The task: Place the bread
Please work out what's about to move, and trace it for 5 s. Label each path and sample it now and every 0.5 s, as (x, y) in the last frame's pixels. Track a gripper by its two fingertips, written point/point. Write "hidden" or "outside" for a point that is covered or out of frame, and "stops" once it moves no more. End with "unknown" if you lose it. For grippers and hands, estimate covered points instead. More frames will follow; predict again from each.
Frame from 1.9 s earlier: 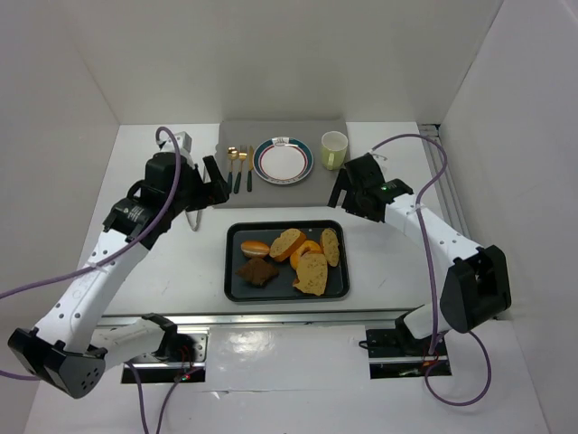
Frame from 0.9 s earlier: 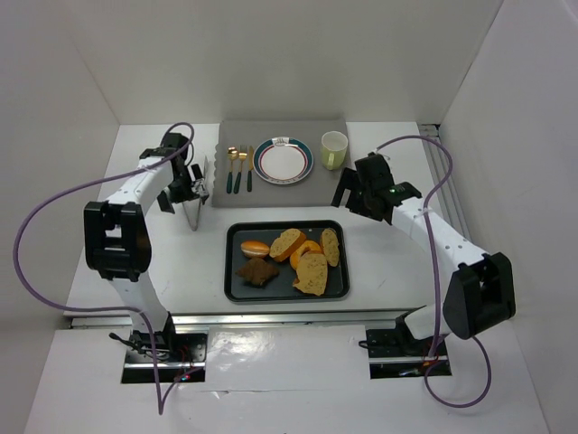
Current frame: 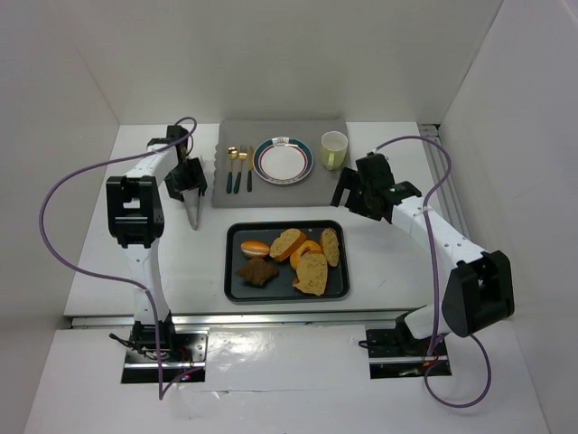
metal tongs: (191, 191) (186, 192) (224, 196) (249, 231) (265, 243) (269, 246) (270, 237) (266, 226) (258, 168) (271, 161) (270, 169)
thick bread slice with orange crust: (287, 244) (287, 244) (287, 244) (287, 244) (288, 244) (285, 244) (290, 231) (288, 217) (273, 152) (282, 152) (280, 161)
robot's left gripper: (182, 201)/(202, 194) (183, 194)/(187, 193) (225, 193)/(232, 194) (242, 230)/(260, 238) (259, 243)/(276, 254) (267, 250)/(273, 253) (270, 238)/(275, 242) (265, 226)/(271, 229) (258, 169)/(264, 170) (270, 167)/(276, 168) (265, 162)/(275, 164)
robot's right gripper: (333, 203)/(361, 212) (335, 199)/(364, 208) (334, 188)/(363, 197) (339, 179)/(368, 189) (342, 179)/(372, 189) (343, 181)/(373, 191) (343, 181)/(372, 191) (343, 184)/(372, 193) stops

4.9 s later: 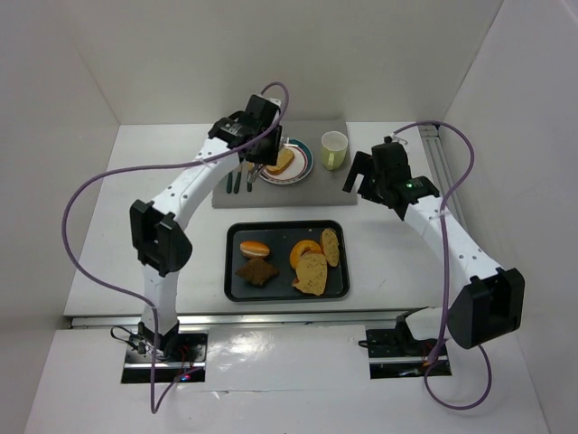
metal tongs: (269, 159) (275, 227) (275, 245) (269, 258) (264, 241) (257, 216) (263, 179) (271, 165) (274, 159) (274, 190) (291, 233)
orange bagel: (305, 256) (305, 256) (305, 256) (305, 256) (298, 239) (291, 208) (291, 166) (292, 155) (293, 161) stops
large bread slice: (311, 274) (311, 274) (311, 274) (314, 274) (305, 265) (298, 263) stops
robot's left gripper: (265, 160)/(275, 162) (270, 230)/(282, 234) (265, 247)/(282, 252) (268, 263)/(276, 265) (264, 245)/(270, 247) (254, 225)/(260, 226) (258, 173)/(265, 172) (270, 174)/(276, 173) (265, 165)/(279, 165) (274, 195)/(289, 196) (284, 247)/(298, 249)

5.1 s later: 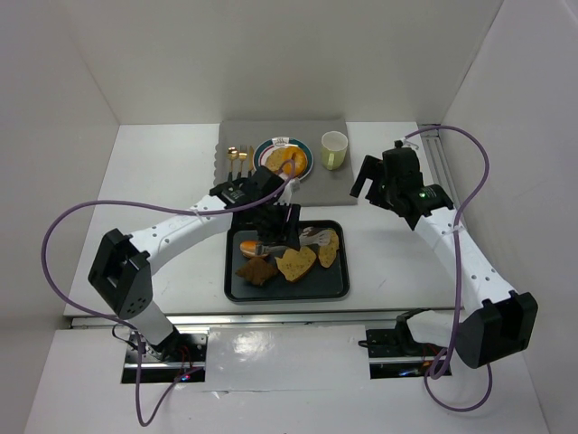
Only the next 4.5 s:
metal tongs: (294, 241) (279, 216) (263, 191) (244, 160) (246, 158) (236, 147) (202, 157) (178, 175) (182, 192) (182, 192)
small oval bread slice: (329, 248) (311, 217) (294, 187) (268, 155) (263, 155) stops
robot's left gripper: (285, 246)/(300, 248) (297, 252)/(302, 252) (274, 209)/(276, 209) (242, 160)/(245, 159) (240, 167)/(254, 161) (233, 160)/(248, 154) (184, 158)/(202, 154) (166, 182)/(190, 175) (166, 166)/(193, 157) unknown
robot's right gripper: (354, 189)/(383, 200) (353, 189)/(382, 200) (352, 189)/(381, 200) (348, 191)/(377, 202) (344, 195)/(373, 205) (342, 194)/(371, 204) (344, 194)/(372, 204) (346, 196)/(375, 207) (355, 193)/(384, 204) unknown

